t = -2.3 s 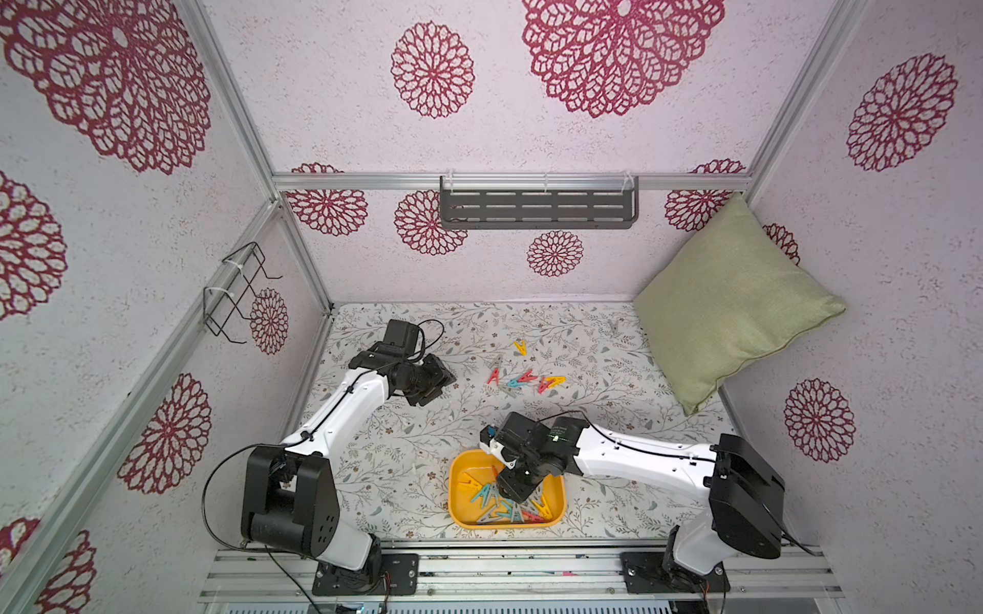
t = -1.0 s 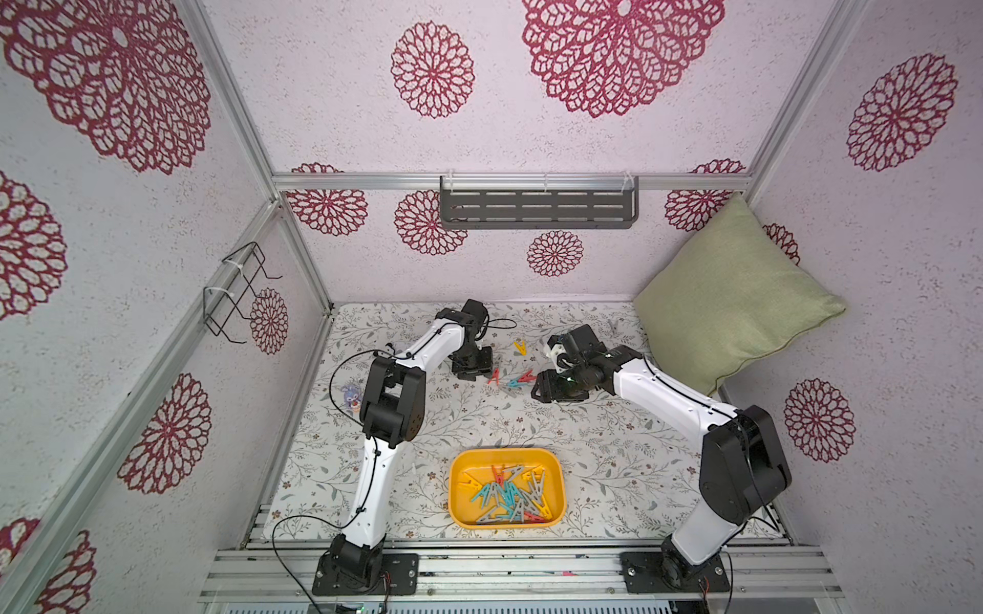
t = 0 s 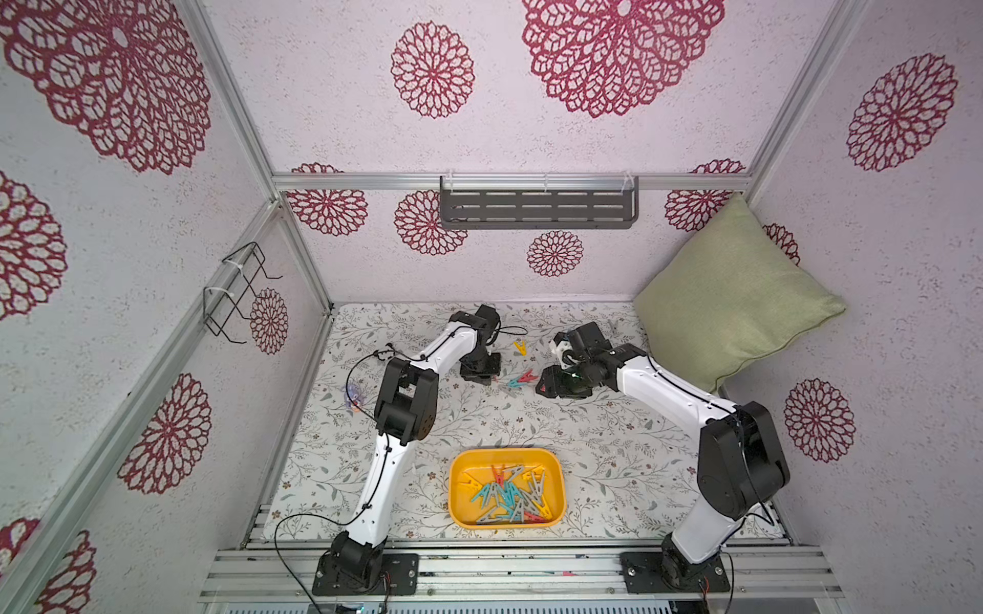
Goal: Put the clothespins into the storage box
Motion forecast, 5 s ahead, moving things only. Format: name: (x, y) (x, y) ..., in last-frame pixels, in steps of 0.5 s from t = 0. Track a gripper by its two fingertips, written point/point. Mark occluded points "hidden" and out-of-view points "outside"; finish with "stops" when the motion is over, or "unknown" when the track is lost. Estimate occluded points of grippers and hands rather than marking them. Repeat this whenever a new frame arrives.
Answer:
grey clothespin: (505, 365) hidden hidden hidden hidden hidden (504, 368) (504, 367) (511, 405) (520, 450) (526, 490)
robot's left gripper: (489, 384)/(490, 384) (486, 385)/(488, 385) (479, 450)/(480, 450) (469, 460)/(488, 459) (449, 436)/(469, 431) (447, 434)/(466, 428) (449, 431)/(468, 425) (448, 424)/(466, 418) (443, 409)/(459, 397) (446, 405)/(461, 392) (458, 392)/(473, 379)
robot's right gripper: (537, 390)/(555, 391) (543, 390)/(560, 392) (532, 378)/(549, 381) (494, 366)/(509, 367) (490, 363)/(503, 363) (495, 366)/(506, 367) (500, 364)/(503, 364) (500, 362)/(502, 362) (495, 384)/(497, 384) (523, 467)/(525, 466) (516, 447)/(532, 438)

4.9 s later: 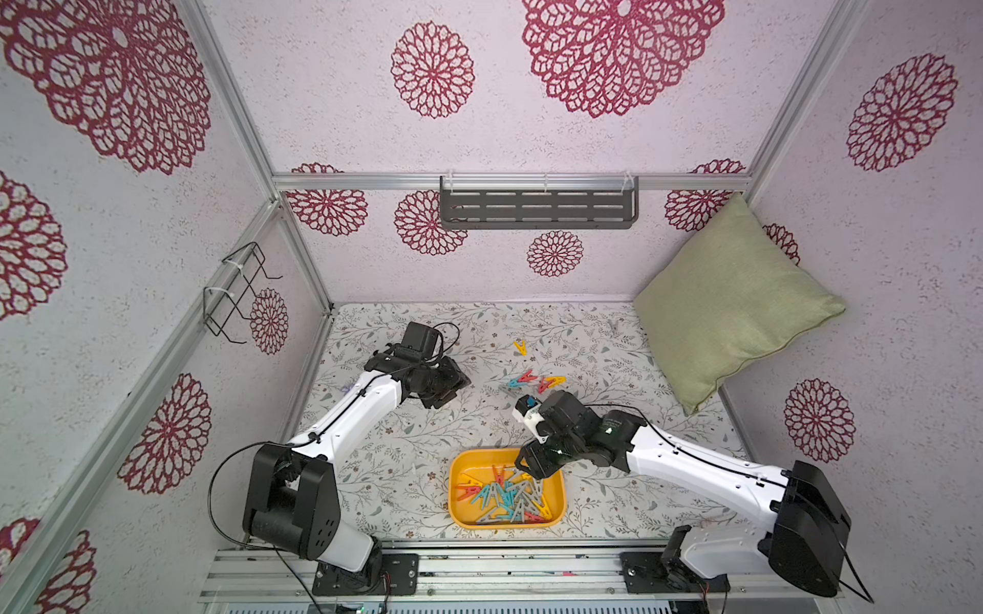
robot's left gripper: (456, 395)/(470, 382) (459, 384)/(474, 373) (441, 384)/(455, 371) (436, 387)/(450, 374) (434, 389)/(447, 376) (429, 396)/(443, 383) (422, 410)/(435, 395) (439, 420)/(453, 405) (446, 403)/(460, 389) (455, 394)/(469, 381) (452, 390)/(465, 376)
robot's right gripper: (517, 465)/(531, 455) (526, 395)/(543, 391) (510, 401)/(528, 396) (506, 397)/(520, 392) (503, 394)/(505, 393) (483, 401)/(485, 401) (486, 439)/(487, 438) (496, 481)/(507, 471) (513, 416)/(528, 409) (520, 380)/(538, 377) (525, 355)/(541, 354)

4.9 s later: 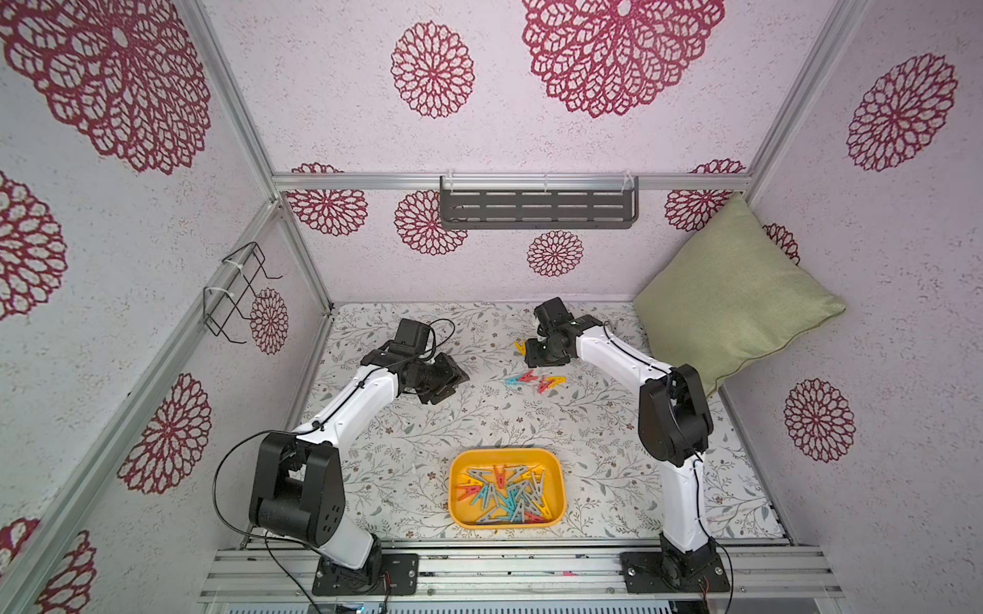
yellow clothespin: (521, 347) hidden (522, 350) (524, 350) (522, 350) (514, 397) (506, 444) (499, 483) stops
robot's left gripper: (454, 390)/(468, 377) (448, 379)/(460, 364) (448, 379)/(460, 365) (444, 381)/(456, 367) (441, 382)/(453, 368) (436, 384)/(448, 370) (438, 394)/(450, 379) (450, 403)/(462, 388) (454, 392)/(467, 378) (470, 363)/(484, 351) (500, 344)/(515, 336)
robot's right gripper: (526, 360)/(542, 359) (519, 344)/(530, 344) (521, 341)/(531, 341) (523, 340)/(529, 340) (521, 341)/(522, 341) (511, 341)/(513, 341) (496, 402)/(497, 401) (499, 469)/(501, 466) (509, 411)/(520, 405) (562, 347)/(580, 348) (605, 323)/(622, 330)

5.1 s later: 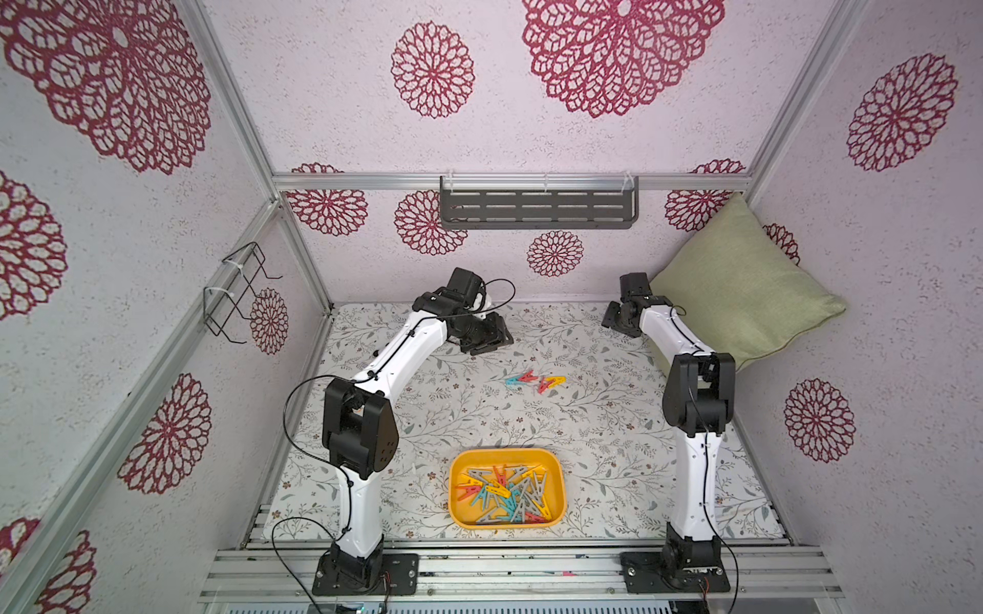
robot's left gripper: (497, 347)/(513, 341) (489, 360)/(505, 356) (485, 360)/(501, 355) (483, 360)/(499, 354) (470, 367)/(485, 359) (447, 388)/(461, 377) (449, 406)/(462, 392) (461, 384)/(475, 371) (474, 379)/(488, 367) stops
robot's right gripper: (607, 320)/(624, 326) (611, 320)/(625, 326) (612, 320)/(623, 325) (605, 319)/(610, 322) (549, 329)/(555, 330) (510, 396)/(516, 395) (492, 466)/(501, 459) (502, 404)/(517, 399) (534, 365)/(548, 365) (548, 365)/(566, 372) (545, 372)/(563, 383)

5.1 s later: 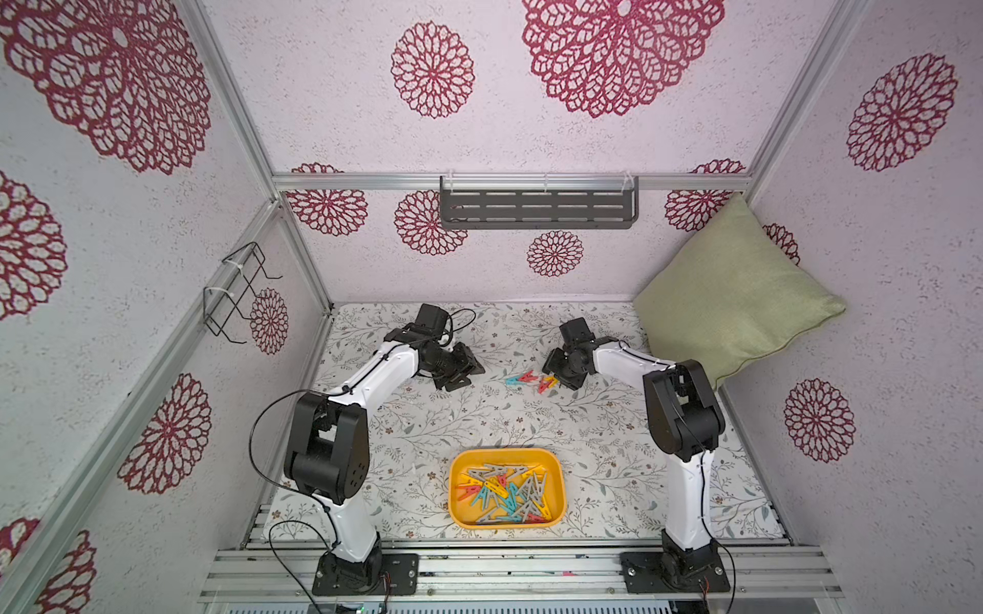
yellow clothespin: (551, 381) (547, 375) (548, 376) (559, 375) (562, 389) (535, 440) (511, 474) stops
robot's left gripper: (470, 382)/(484, 371) (463, 381)/(476, 370) (462, 380)/(476, 368) (471, 383)/(484, 371) (480, 389)/(495, 379) (476, 394)/(491, 383) (475, 393)/(489, 382) (476, 388)/(490, 376) (468, 384)/(481, 372) (456, 381)/(469, 368) (449, 387)/(462, 374)
robot's right gripper: (545, 370)/(562, 381) (542, 359)/(554, 366) (549, 366)/(556, 368) (557, 366)/(562, 367) (566, 364)/(570, 365) (520, 429)/(525, 428) (506, 455)/(522, 445) (534, 387)/(555, 386) (539, 391)/(561, 397) (532, 380)/(552, 386) (532, 377)/(549, 379)

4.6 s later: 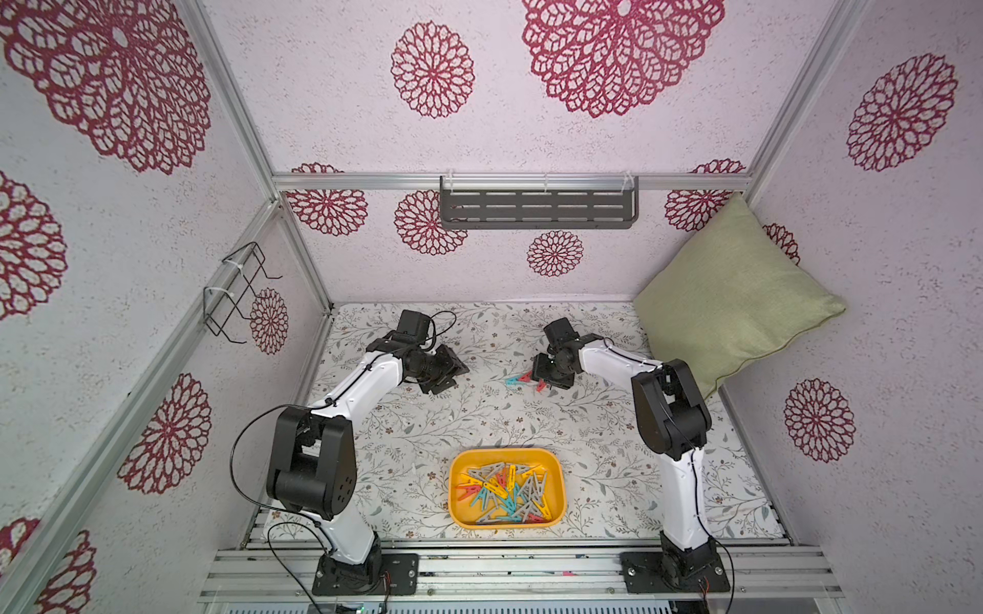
red clothespin: (541, 385) (541, 385) (542, 387) (542, 386) (550, 387) (539, 410) (525, 476) (523, 497) stops
robot's left gripper: (455, 382)/(468, 370) (449, 387)/(462, 374) (449, 388)/(462, 376) (447, 392)/(460, 379) (447, 392)/(460, 379) (453, 390)/(466, 377) (466, 409)/(479, 396) (468, 401)/(481, 388) (468, 390)/(481, 377) (459, 385)/(471, 372) (454, 386)/(466, 373)
robot's right gripper: (532, 377)/(551, 382) (531, 379)/(548, 380) (535, 383)/(547, 383) (536, 379)/(547, 380) (542, 380)/(553, 381) (532, 388)/(542, 387) (513, 470)/(526, 463) (523, 421)/(540, 418) (538, 383)/(551, 387) (525, 373)/(537, 377) (525, 373)/(535, 377)

